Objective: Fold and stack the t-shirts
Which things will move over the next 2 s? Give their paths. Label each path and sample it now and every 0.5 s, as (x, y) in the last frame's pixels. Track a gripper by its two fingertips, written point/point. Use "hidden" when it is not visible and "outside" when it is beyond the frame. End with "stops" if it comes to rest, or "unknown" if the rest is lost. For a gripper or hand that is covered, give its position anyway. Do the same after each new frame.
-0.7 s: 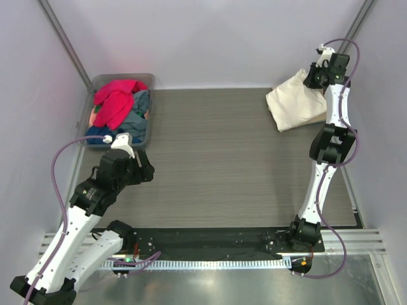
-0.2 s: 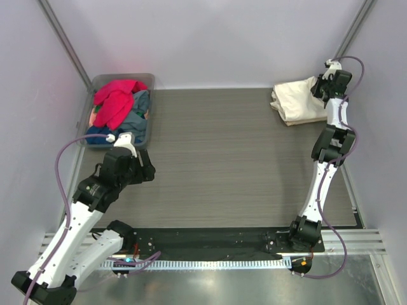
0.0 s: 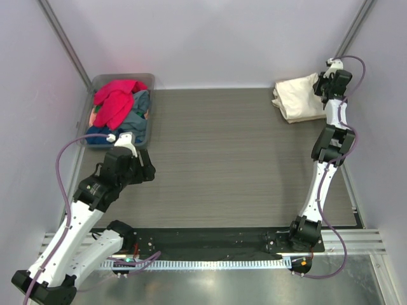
robot's right gripper: (316, 84)/(317, 84) (319, 85)/(336, 88) (345, 60)/(364, 70) (324, 62)/(342, 78) (246, 160)/(264, 165)

